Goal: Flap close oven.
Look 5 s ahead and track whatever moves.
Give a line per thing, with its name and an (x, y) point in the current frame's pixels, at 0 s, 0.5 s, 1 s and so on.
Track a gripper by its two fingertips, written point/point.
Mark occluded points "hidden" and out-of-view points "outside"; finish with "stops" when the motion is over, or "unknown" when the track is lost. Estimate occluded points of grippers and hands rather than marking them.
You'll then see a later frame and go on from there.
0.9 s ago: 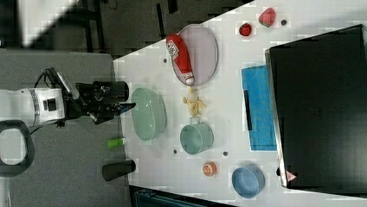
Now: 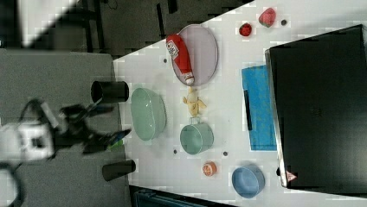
robot gripper: (131, 130)/(113, 108) (189, 110)/(175, 94) (220, 102)/(208, 94) (237, 95)/(227, 92) (247, 89)/(236, 90) (254, 83)/(243, 88) (255, 81)/(244, 85) (256, 79)/(245, 81) (261, 73)/(250, 75) (262, 72)/(251, 73) (252, 85)/(243, 81)

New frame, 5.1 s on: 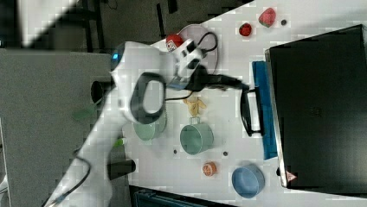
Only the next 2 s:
oven door with black handle: (263, 110) (272, 112) stops
robot gripper: (249, 87)/(241, 83) (164, 97)/(151, 91) (122, 116)/(108, 99) (126, 138)/(113, 114) (128, 150)/(115, 122)

